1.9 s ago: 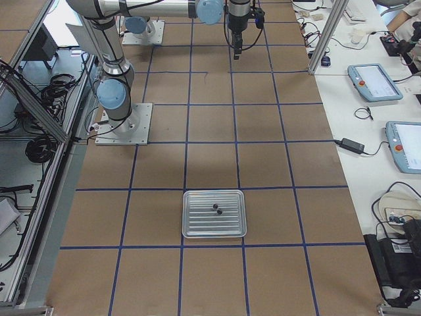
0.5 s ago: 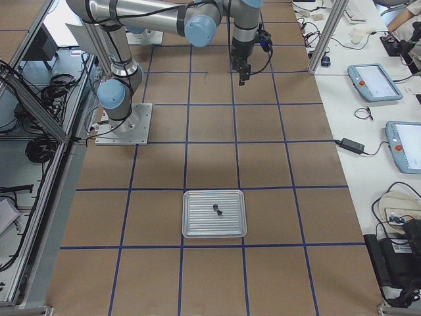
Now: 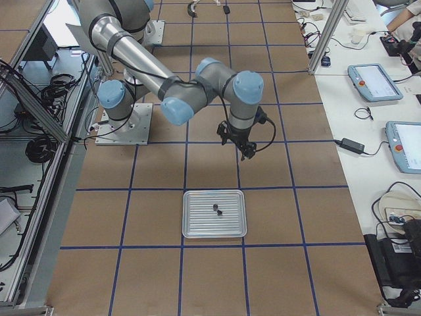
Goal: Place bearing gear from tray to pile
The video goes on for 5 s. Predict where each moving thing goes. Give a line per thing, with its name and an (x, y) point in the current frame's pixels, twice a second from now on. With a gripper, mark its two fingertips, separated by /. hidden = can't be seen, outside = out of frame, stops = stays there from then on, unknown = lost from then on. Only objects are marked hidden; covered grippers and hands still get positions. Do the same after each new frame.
small black bearing gear: (219, 212) (219, 212) (219, 212) (219, 212) (221, 213) (223, 214) (227, 176) (231, 129) (236, 83) (237, 58) (235, 66)
robot's right gripper: (226, 140)/(243, 155) (223, 195)/(244, 201) (220, 207)/(241, 210) (213, 208)/(232, 211) (216, 211)/(230, 213) (220, 213)/(227, 214) (223, 198)/(230, 200) (230, 139)/(237, 140) (232, 80)/(238, 83) (235, 54)/(238, 57) (235, 52)/(237, 55)

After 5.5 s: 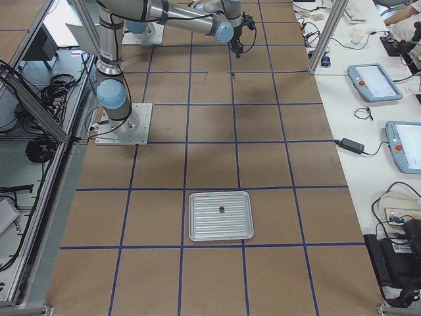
small black bearing gear: (233, 74) hidden hidden hidden hidden (222, 74) (221, 74) (220, 75) (222, 73) (233, 52) hidden
robot's left gripper: outside outside/(224, 4) (231, 14)/(232, 23) (233, 37)/(231, 47) (232, 55)/(227, 64) (229, 62)/(224, 71) (227, 67)/(221, 75) (225, 69)/(221, 76) (223, 73)/(222, 74) (232, 59)/(232, 60) (242, 22)/(242, 23)
robot's right gripper: (235, 52)/(238, 58) (233, 54)/(243, 64) (229, 86)/(245, 98) (226, 144)/(244, 157) (227, 190)/(243, 206) (221, 199)/(234, 216) (219, 207)/(228, 218) (218, 206)/(226, 217) (218, 205)/(226, 215) (217, 204)/(225, 213) (219, 207)/(223, 211)

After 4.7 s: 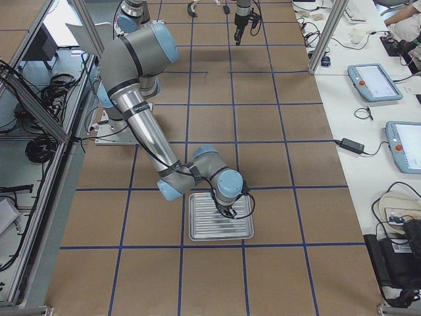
small black bearing gear: hidden hidden hidden (232, 116) (231, 68) (229, 58) (228, 53) (227, 57) (227, 61) stops
robot's left gripper: (238, 47)/(237, 48) (242, 13)/(241, 14) outside outside (216, 1)/(216, 2) (216, 0)/(214, 2) outside/(214, 2) outside/(221, 5) (233, 7)/(231, 14) (239, 19)/(237, 27) (240, 39)/(238, 47)
robot's right gripper: (218, 204)/(225, 213) (220, 206)/(223, 211) (228, 177)/(232, 182) (230, 110)/(233, 114) (230, 66)/(231, 69) (230, 50)/(230, 53) (228, 51)/(228, 54) (229, 52)/(229, 55) (230, 47)/(230, 56) (236, 48)/(237, 59) (232, 40)/(233, 52)

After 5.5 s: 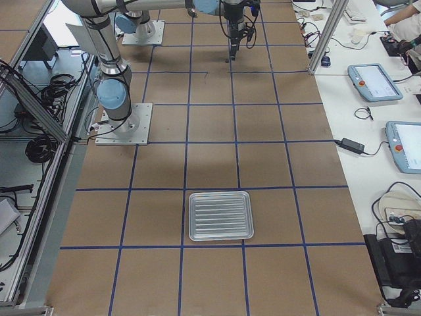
robot's left gripper: (237, 50)/(234, 59) (233, 54)/(230, 63) (231, 56)/(228, 64) (230, 59)/(228, 63) (231, 58)/(230, 60) (238, 37)/(238, 39) (233, 11)/(233, 13) (220, 4)/(220, 6) (216, 6)/(216, 8) stops

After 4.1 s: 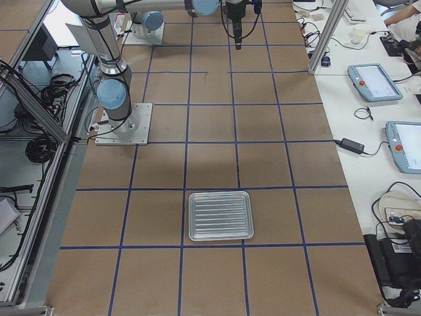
robot's left gripper: (216, 7)/(216, 9) (215, 7)/(215, 9) (215, 7)/(215, 10) (216, 2)/(214, 9) (215, 2)/(214, 9) (215, 5)/(214, 9) (218, 1)/(217, 5) outside/(228, 4) outside/(228, 2) outside outside

